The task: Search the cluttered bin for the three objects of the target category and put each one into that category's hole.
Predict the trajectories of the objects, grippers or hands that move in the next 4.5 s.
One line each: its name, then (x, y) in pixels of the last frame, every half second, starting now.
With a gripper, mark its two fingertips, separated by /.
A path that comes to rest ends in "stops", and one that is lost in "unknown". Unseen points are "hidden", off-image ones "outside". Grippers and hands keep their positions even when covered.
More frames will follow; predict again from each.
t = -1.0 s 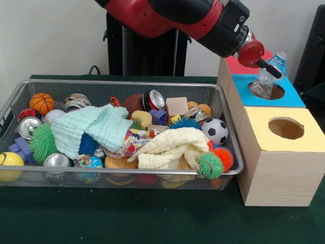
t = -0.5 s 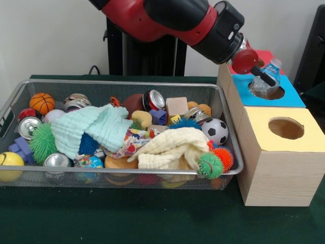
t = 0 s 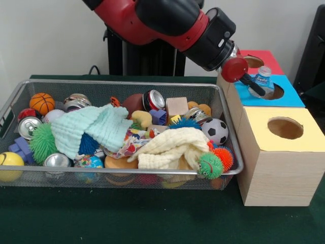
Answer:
clear plastic bottle with blue label: (261, 92) (260, 91) (260, 95) (260, 102) stops
gripper: (262, 90)/(255, 83) (260, 88)/(252, 82) (256, 87)/(247, 81) (249, 87)/(240, 80) (248, 87)/(238, 81) (248, 87)/(236, 81) (235, 89)/(222, 83) (181, 100)/(170, 93) (144, 103)/(134, 95) (128, 104)/(118, 95)

